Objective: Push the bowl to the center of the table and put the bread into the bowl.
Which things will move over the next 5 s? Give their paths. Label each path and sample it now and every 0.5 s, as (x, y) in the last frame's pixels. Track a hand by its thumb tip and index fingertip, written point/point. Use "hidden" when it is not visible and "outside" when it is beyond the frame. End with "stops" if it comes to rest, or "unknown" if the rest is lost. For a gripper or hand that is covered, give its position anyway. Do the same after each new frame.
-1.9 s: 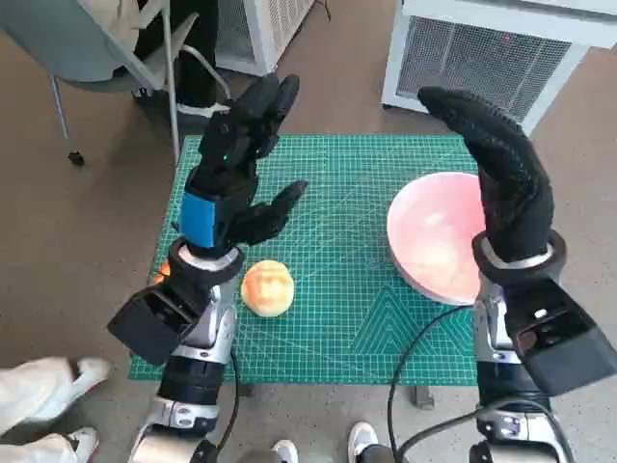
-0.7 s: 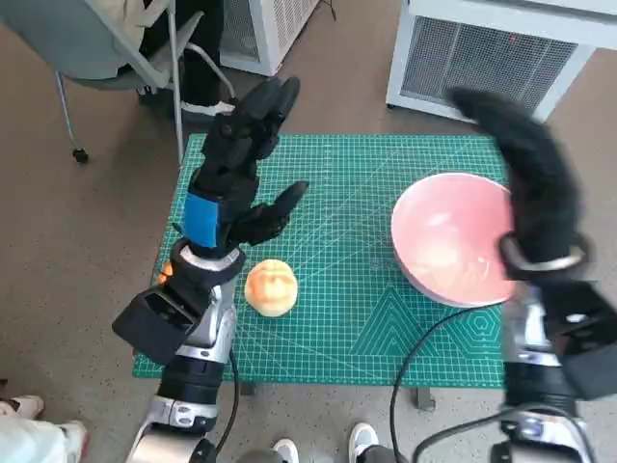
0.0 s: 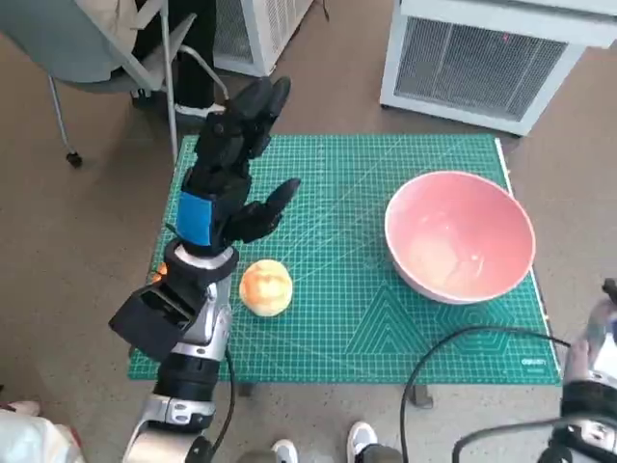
pink bowl: (461, 237) (461, 237) (461, 237) (459, 235) (416, 226) (379, 227) (359, 227) stops
hand on the left: (297, 180)/(285, 80) (296, 177)/(283, 77) (285, 175)/(270, 72) (269, 176)/(253, 73) (249, 186)/(223, 87) (224, 197)/(192, 100) (207, 206)/(173, 112) (163, 246)/(154, 164) (143, 281)/(168, 199) (154, 291)/(188, 223) (165, 301)/(209, 248)
hand on the right: outside outside outside (586, 194)/(544, 184) (538, 173)/(498, 167) (496, 147)/(456, 146) (469, 131)/(429, 131) (509, 81)/(458, 73) (544, 100)/(427, 45) (542, 119)/(422, 59) (540, 138)/(417, 74)

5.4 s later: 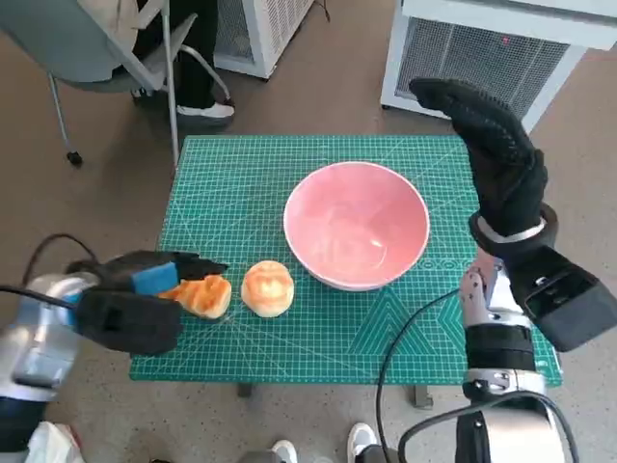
oblong striped bread: (192, 288) (187, 261) (181, 233) (208, 211) (281, 198) (354, 184) (342, 213) (347, 224) (351, 234) stops
hand on the left: (174, 309)/(226, 267) (172, 282)/(219, 240) (170, 256)/(213, 212) (197, 234)/(239, 192) (269, 219)/(313, 181) (341, 205)/(388, 171) (333, 218)/(375, 194) (287, 240)/(332, 197) (242, 261)/(290, 199) (228, 279)/(277, 213) (235, 293)/(283, 233)
hand on the right: (538, 153)/(414, 85) (539, 160)/(415, 90) (540, 167)/(417, 95) (544, 174)/(420, 99) (553, 179)/(426, 101) (562, 184)/(432, 102) (577, 189)/(446, 101) (577, 190)/(446, 102) (577, 191)/(446, 104) (575, 191)/(444, 106) (570, 192)/(440, 109)

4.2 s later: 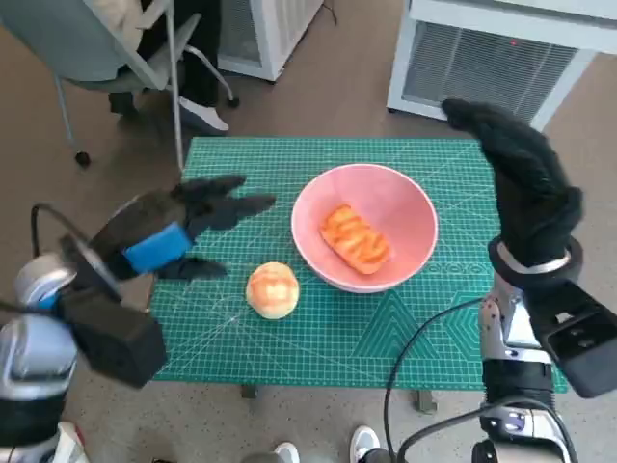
round bread bun: (268, 288) (268, 288) (268, 288) (268, 288) (268, 288) (259, 267) (250, 246) (280, 207) (332, 194) (352, 220) (333, 244)
hand on the left: (224, 270)/(273, 201) (231, 284)/(279, 221) (238, 298)/(286, 241) (246, 313)/(292, 261) (256, 312)/(300, 265) (246, 289)/(288, 246) (236, 267)/(276, 226) (264, 230)/(306, 186) (314, 213)/(361, 174) (334, 226)/(385, 201) (351, 221)/(401, 163)
hand on the right: (577, 191)/(446, 104) (573, 192)/(442, 107) (568, 192)/(438, 110) (564, 193)/(434, 113) (567, 192)/(436, 112) (568, 193)/(437, 112) (568, 194)/(438, 113) (567, 190)/(438, 111) (565, 186)/(435, 105) (567, 187)/(434, 102) (576, 182)/(441, 98)

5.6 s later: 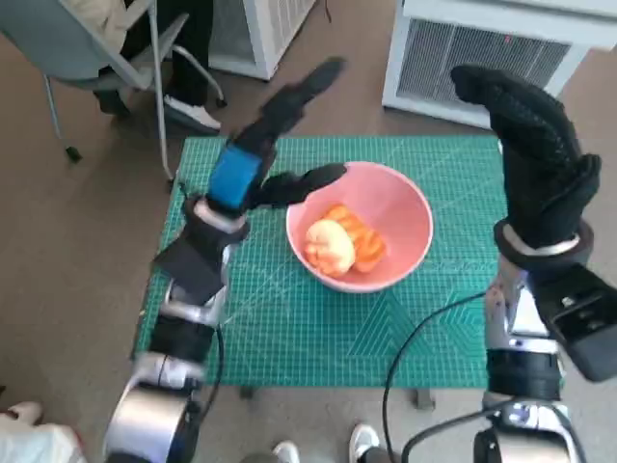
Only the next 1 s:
hand on the left: (343, 169)/(340, 63) (326, 163)/(318, 49) (308, 157)/(295, 35)
hand on the right: (595, 158)/(455, 73) (597, 142)/(449, 56) (600, 125)/(444, 38)

